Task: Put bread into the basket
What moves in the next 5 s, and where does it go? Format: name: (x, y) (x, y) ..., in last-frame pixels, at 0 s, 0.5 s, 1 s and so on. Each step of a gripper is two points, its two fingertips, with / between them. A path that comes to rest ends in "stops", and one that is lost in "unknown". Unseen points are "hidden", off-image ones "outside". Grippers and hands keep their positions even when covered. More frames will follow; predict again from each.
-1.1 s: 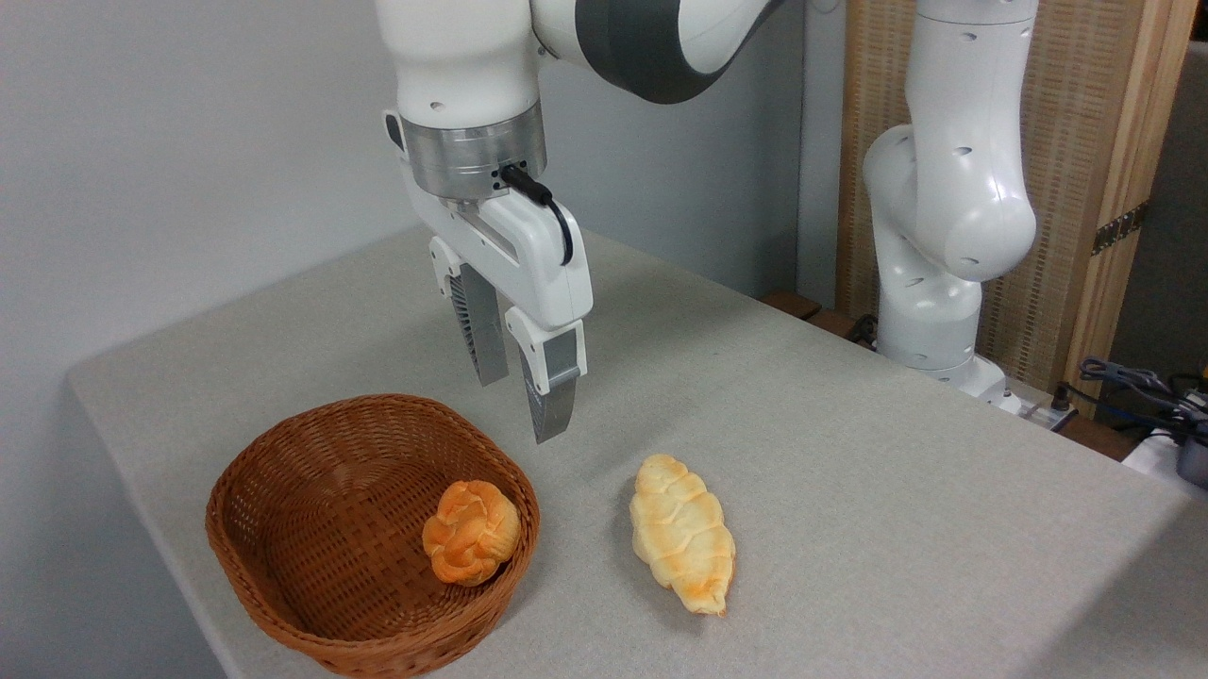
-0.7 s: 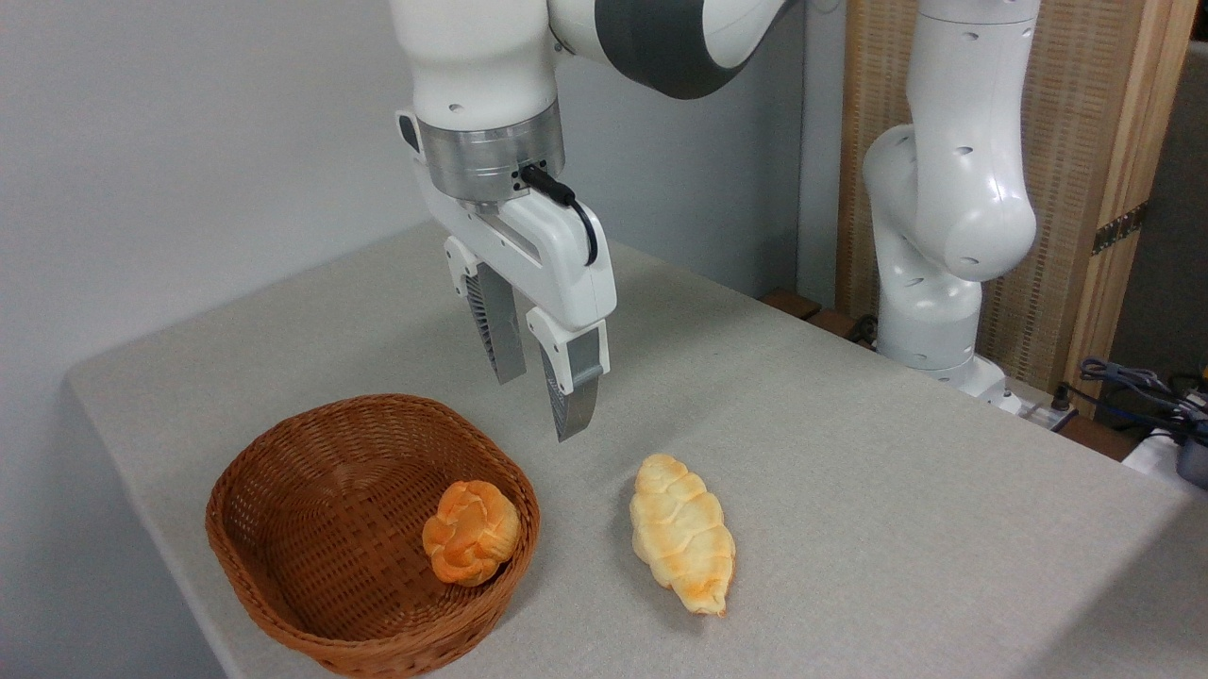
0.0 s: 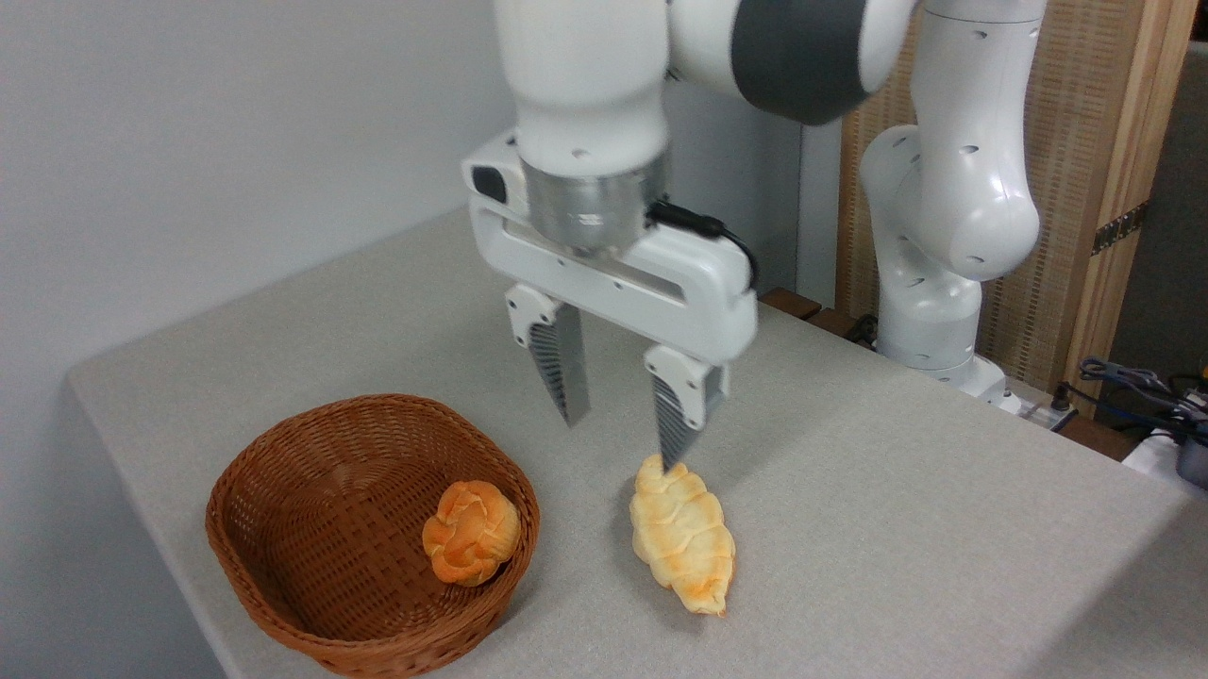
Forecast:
long braided bread: (681, 534) (681, 534) (681, 534) (659, 518) (618, 505) (620, 507) (632, 513) (600, 481) (498, 409) (435, 461) (385, 502)
robot gripper: (576, 422)/(670, 470) (630, 475)/(730, 521) (664, 530)/(762, 573) (638, 524)/(725, 567) (602, 509)/(687, 561) (608, 512)/(673, 553) (625, 521)/(655, 541) (589, 490)/(617, 507) (483, 415)/(513, 436) (423, 418)/(477, 458) (376, 421)/(447, 475)

